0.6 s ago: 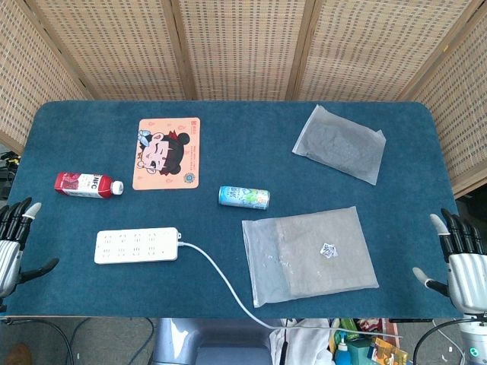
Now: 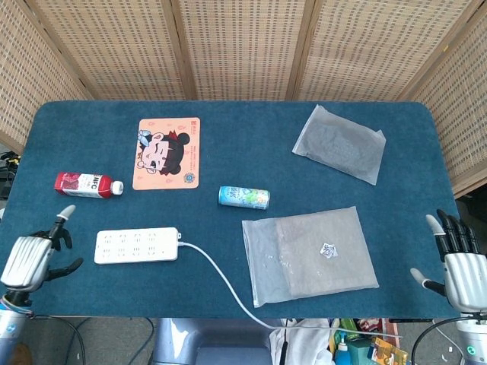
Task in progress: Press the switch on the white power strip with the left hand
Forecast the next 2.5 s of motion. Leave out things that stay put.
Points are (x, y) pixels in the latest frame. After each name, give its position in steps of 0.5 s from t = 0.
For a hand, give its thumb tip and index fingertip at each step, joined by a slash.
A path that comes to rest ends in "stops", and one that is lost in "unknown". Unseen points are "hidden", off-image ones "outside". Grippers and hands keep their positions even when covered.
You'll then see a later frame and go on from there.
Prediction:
left robot hand: (81, 260)/(74, 206) (123, 255)/(141, 227) (142, 253)/(159, 240) (147, 253)/(163, 241) stops

